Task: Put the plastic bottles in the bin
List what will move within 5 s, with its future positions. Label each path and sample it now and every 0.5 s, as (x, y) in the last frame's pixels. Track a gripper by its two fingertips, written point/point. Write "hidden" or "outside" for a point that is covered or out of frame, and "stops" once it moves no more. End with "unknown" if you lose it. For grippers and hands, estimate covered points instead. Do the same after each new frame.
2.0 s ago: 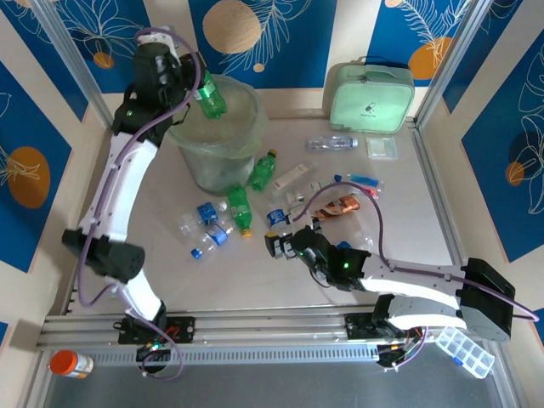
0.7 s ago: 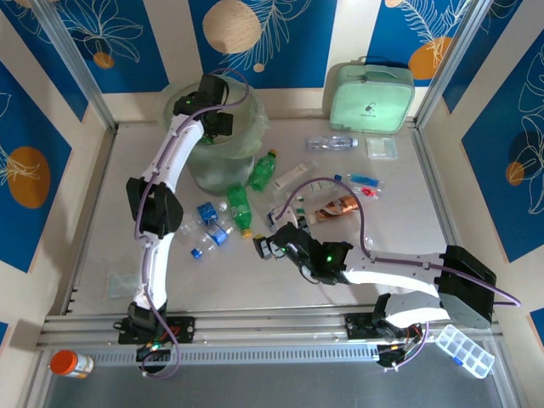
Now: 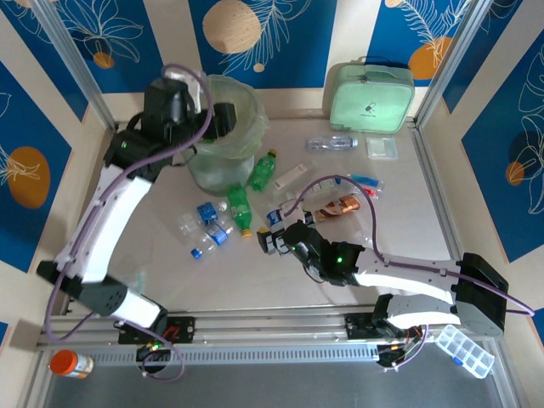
clear bottle with white label: (300, 226) (300, 226) (300, 226) (300, 226) (298, 227) (291, 225) (276, 221) (264, 220) (254, 219) (241, 196) (225, 160)
robot's left gripper: (201, 110)/(230, 109) (210, 184)/(235, 186) (211, 210)/(235, 213) (216, 205)/(239, 207) (215, 204)/(238, 206) (214, 203)/(238, 206) (236, 209)/(258, 212) (256, 208)/(267, 213) (254, 208)/(260, 211) (229, 196)/(237, 199) (208, 130)/(217, 130)
robot's right gripper: (265, 228)/(294, 215) (286, 218)/(317, 213) (292, 218)/(321, 219) (293, 228)/(315, 228) (292, 230)/(309, 230) (286, 230)/(303, 229) (273, 238)/(286, 231) (266, 240)/(277, 231) (262, 241)/(276, 229) (257, 246)/(277, 227) (259, 243)/(280, 225)

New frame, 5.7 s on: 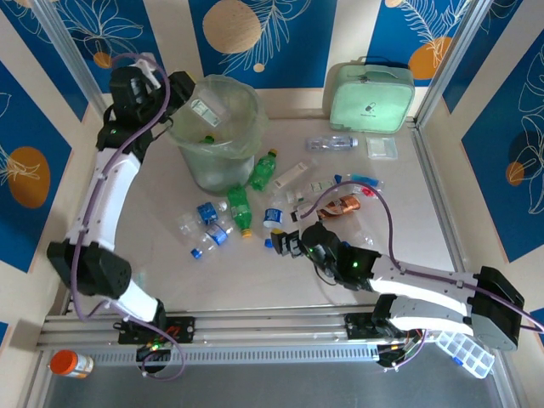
clear bottle with white label: (202, 108) (206, 119) (209, 130) hidden hidden hidden hidden hidden hidden hidden hidden
robot's left gripper: (183, 86)/(190, 79) (210, 110)/(217, 105) (216, 129)/(232, 120) (209, 121)/(230, 109) (179, 103)/(205, 91) (169, 151)/(194, 143) (189, 219)/(212, 215) (185, 238)/(208, 232) (190, 236)/(210, 230) stops
robot's right gripper: (277, 229)/(302, 219) (275, 229)/(299, 218) (272, 230)/(297, 219) (273, 230)/(298, 219) (274, 230)/(299, 219) (274, 229)/(299, 219) (272, 229)/(298, 218) (273, 224)/(300, 217) (343, 234)/(367, 251) (353, 244)/(372, 264) (351, 235)/(369, 256)

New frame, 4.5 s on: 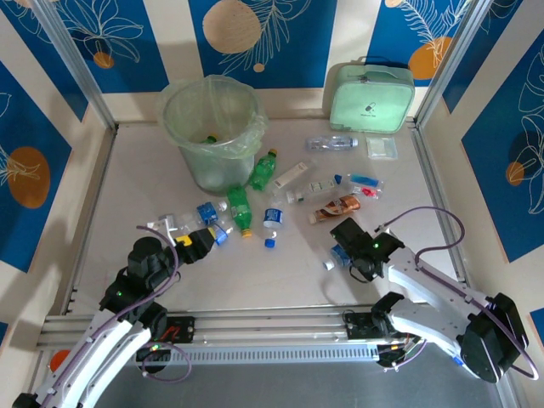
blue-label bottle with white cap: (350, 251) (349, 249) (348, 247) (340, 239) (305, 231) (275, 234) (263, 236) (260, 238) (253, 236) (234, 203) (215, 119)
robot's left gripper: (193, 236)/(212, 230) (194, 236)/(213, 230) (195, 236)/(214, 229) (198, 235)/(217, 229) (233, 237)/(247, 237) (251, 237)/(261, 244) (256, 236)/(262, 243) (256, 236)/(260, 241) (247, 236)/(253, 243) (228, 211)/(240, 214) (204, 120)/(220, 114)
robot's right gripper: (353, 244)/(372, 263) (351, 234)/(369, 255) (353, 236)/(364, 248) (342, 227)/(353, 237) (298, 215)/(310, 216) (266, 217)/(277, 216) (252, 221)/(262, 220) (249, 220)/(261, 218) (277, 201)/(300, 202) (298, 212)/(322, 217) (295, 211)/(322, 215)

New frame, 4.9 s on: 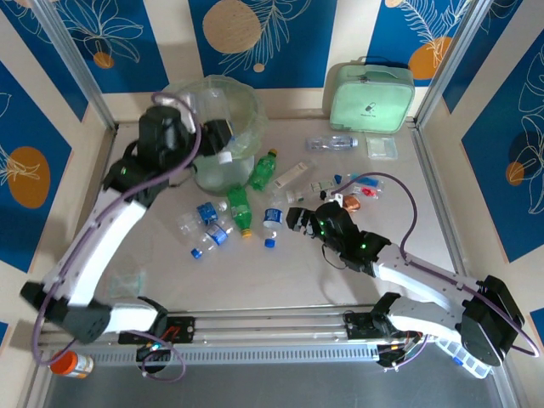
blue-label bottle with white cap: (217, 122) (207, 104) (200, 129) hidden hidden hidden hidden hidden hidden hidden hidden
robot's left gripper: (210, 130)/(225, 127) (195, 104)/(210, 96) (189, 131)/(204, 125) (189, 147)/(212, 137) (190, 132)/(215, 120) (199, 133)/(231, 127) (230, 195)/(258, 199) (258, 211)/(283, 215) (266, 209)/(286, 212) (271, 209)/(284, 211) (262, 209)/(276, 211)
robot's right gripper: (295, 211)/(321, 216) (294, 210)/(321, 214) (293, 211)/(320, 215) (292, 210)/(320, 214) (293, 210)/(321, 213) (295, 207)/(323, 210) (303, 202)/(330, 207) (317, 200)/(344, 207) stops

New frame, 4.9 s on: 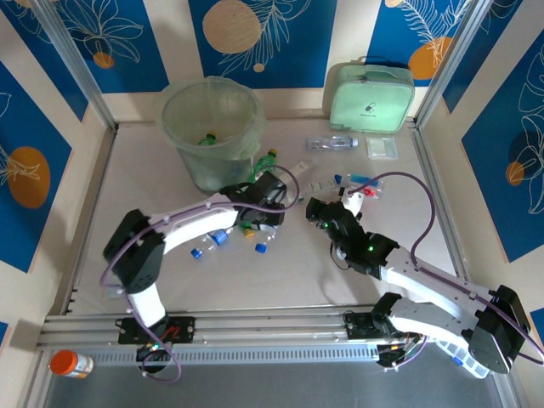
dark-blue-label bottle with blue cap: (269, 224) (250, 193) (225, 112) (227, 114) (227, 113) (223, 113) (220, 124) (219, 137) hidden hidden (219, 140)
robot's left gripper: (264, 212)/(277, 214) (245, 177)/(259, 179) (213, 97)/(226, 94) (217, 105)/(226, 100) (222, 108)/(230, 102) (208, 106)/(214, 98) (224, 122)/(232, 115) (223, 142)/(241, 128) (216, 126)/(238, 113) (210, 152)/(238, 148) (184, 221)/(211, 219)
robot's right gripper: (318, 200)/(344, 208) (311, 202)/(338, 208) (302, 203)/(329, 206) (298, 208)/(325, 209) (295, 207)/(322, 208) (295, 206)/(323, 206) (294, 205)/(322, 206) (292, 206)/(321, 206) stops

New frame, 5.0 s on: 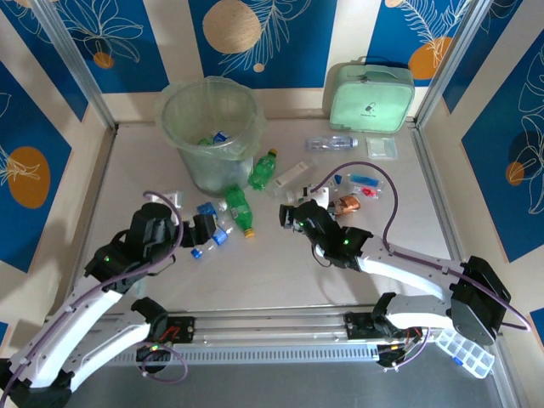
light-blue-label bottle with blue cap: (214, 236) (214, 236) (215, 237) (222, 239) (227, 238) (224, 234) (219, 231) (210, 204) (206, 126) (206, 117) (207, 126)
robot's left gripper: (184, 221)/(212, 218) (194, 231)/(222, 232) (203, 230)/(229, 234) (213, 236)/(235, 239) (221, 233)/(239, 234) (224, 238)/(239, 239) (218, 230)/(232, 231) (209, 205)/(224, 206) (204, 121)/(219, 117) (210, 110)/(222, 102) (211, 131)/(223, 123)
robot's right gripper: (289, 206)/(318, 205) (288, 208)/(316, 206) (287, 208)/(316, 206) (285, 209)/(314, 206) (285, 209)/(314, 207) (285, 209)/(314, 206) (285, 209)/(314, 207) (284, 210)/(312, 207) (283, 211)/(312, 207) (283, 211)/(312, 207) (278, 211)/(306, 206)

